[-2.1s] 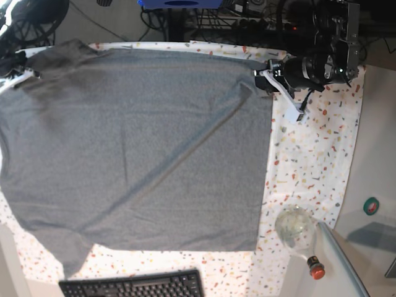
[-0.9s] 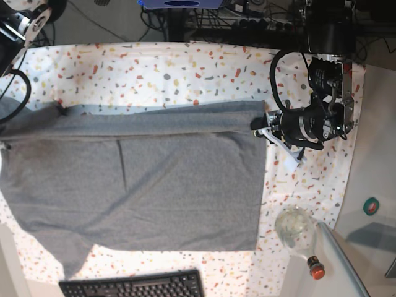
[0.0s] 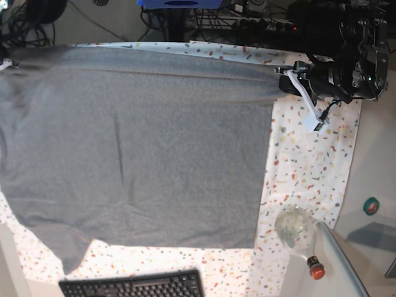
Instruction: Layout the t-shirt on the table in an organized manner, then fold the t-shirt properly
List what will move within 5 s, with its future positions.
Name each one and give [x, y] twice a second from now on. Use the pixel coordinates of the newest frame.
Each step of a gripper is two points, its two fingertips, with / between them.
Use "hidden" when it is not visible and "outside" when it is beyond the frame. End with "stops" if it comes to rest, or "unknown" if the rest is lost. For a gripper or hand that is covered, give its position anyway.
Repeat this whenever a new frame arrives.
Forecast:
grey t-shirt: [132, 150] [133, 159] [134, 169] [134, 173] [134, 173] [134, 173] [135, 172] [136, 171] [138, 170] stops
robot's left gripper: [283, 89]/[283, 89] [289, 102]/[288, 102] [274, 129]/[273, 129] [260, 140]/[259, 140] [292, 135]/[267, 139] [275, 117]/[254, 123] [265, 116]/[264, 116] [274, 114]/[273, 114] [275, 114]/[274, 114] [276, 114]/[275, 114] [281, 114]/[280, 114]
robot's right gripper: outside [12, 90]/[11, 90] [15, 148]/[15, 148] [24, 154]/[15, 151] outside [1, 99]/outside [15, 102]/[7, 90] [15, 109]/[1, 102] [15, 109]/[1, 103] [6, 110]/[5, 109] [4, 125]/[3, 125]

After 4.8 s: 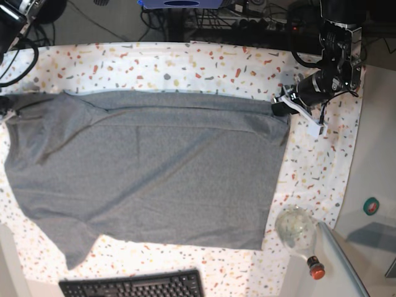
grey t-shirt: [140, 169] [141, 169] [141, 169] [141, 169] [142, 168] [142, 173] [143, 187] [152, 157] [157, 139] [159, 136] [160, 135]
robot's left gripper: [280, 114]/[279, 114] [280, 114]/[279, 114] [281, 114]/[280, 114] [281, 114]/[280, 114] [281, 113]/[280, 113] [283, 113]/[282, 113] [303, 184]/[302, 184] [300, 95]/[299, 95] [299, 74]/[299, 74] [305, 70]/[298, 73] [347, 70]/[328, 82]
robot's right gripper: [2, 121]/[1, 121] outside [6, 106]/outside [18, 97]/[14, 81] [12, 108]/[9, 93] [9, 101]/[9, 100] outside [3, 101]/[2, 100] [5, 80]/[4, 79] [12, 88]/[5, 73] outside

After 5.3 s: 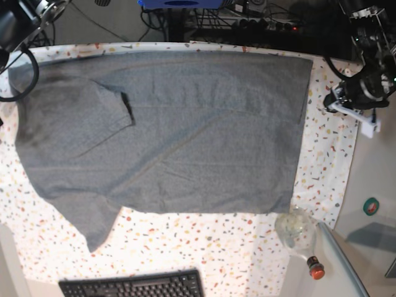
grey t-shirt: [160, 135] [160, 135] [160, 135] [162, 135] [166, 135] [170, 135] stops
robot's left gripper: [328, 110]/[328, 111] [305, 117]/[305, 117] [318, 114]/[318, 114] [318, 114]/[318, 114] [317, 113]/[317, 113] [317, 113]/[317, 113] [316, 107]/[316, 107] [322, 106]/[321, 106] [335, 106]/[335, 106] [346, 103]/[331, 112] [325, 160]/[301, 168]
robot's right gripper: outside [6, 168]/outside [24, 166]/[3, 148] [18, 156]/[17, 155] [26, 164]/[24, 163] [52, 141]/[51, 140] [43, 174]/[30, 165] [59, 198]/[43, 191] [53, 190]/[39, 184] [47, 187]/[47, 187] [44, 195]/[43, 195]

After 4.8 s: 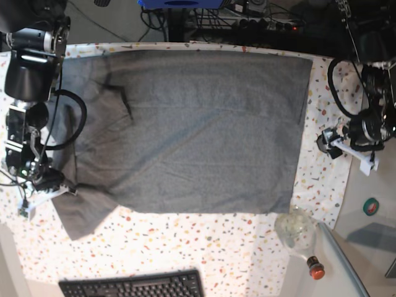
grey t-shirt: [170, 134] [170, 133] [170, 133] [170, 133] [171, 129] [172, 124] stops
robot's left gripper: [344, 137]/[323, 148] [320, 157]/[296, 164] [306, 157]/[292, 161] [296, 160]/[285, 163] [290, 154]/[289, 154] [299, 122]/[299, 122] [325, 124]/[302, 131] [323, 156]/[302, 162] [318, 165]/[297, 173] [314, 166]/[297, 173] [292, 185]/[291, 185]
robot's right gripper: [48, 195]/[48, 195] [43, 187]/[43, 187] [43, 184]/[43, 184] [43, 184]/[42, 184] [43, 185]/[42, 185] [43, 185]/[42, 185] [43, 185]/[42, 185] [43, 185]/[43, 185] [43, 184]/[43, 184] [43, 184]/[43, 184] [39, 193]/[38, 193]

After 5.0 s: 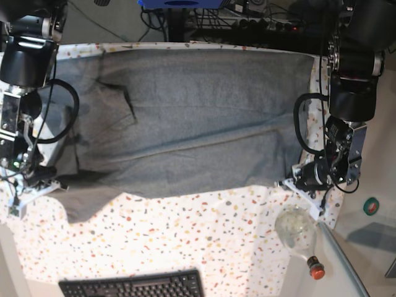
grey t-shirt: [170, 124] [166, 130] [166, 131] [167, 131] [168, 131] [170, 131] [171, 130] [168, 129] stops
robot's left gripper: [292, 185]/[291, 185] [293, 209]/[293, 209] [294, 208]/[293, 208] [294, 204]/[293, 205] [294, 203]/[293, 204] [294, 200]/[293, 200] [298, 200]/[297, 200] [298, 196]/[297, 196] stops
robot's right gripper: [39, 193]/[38, 193] [32, 211]/[31, 211] [42, 202]/[42, 202] [67, 196]/[53, 199] [50, 208]/[33, 209] [54, 186]/[50, 186] [65, 176]/[65, 176] [47, 164]/[47, 164] [27, 178]/[26, 178] [56, 190]/[28, 189] [47, 191]/[30, 191]

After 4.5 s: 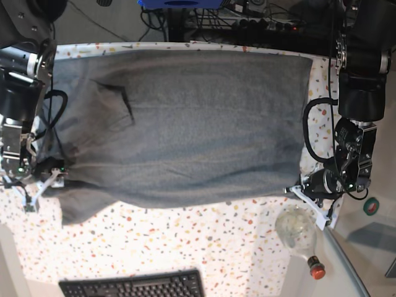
robot's right gripper: [56, 190]/[28, 189] [47, 191]/[30, 191] [39, 191]/[38, 191] [38, 210]/[37, 210] [38, 210]/[37, 210] [43, 204]/[28, 205] [52, 168]/[52, 168] [28, 150]/[28, 150] [32, 193]/[23, 192] [48, 191]/[28, 189] [61, 178]/[41, 176]

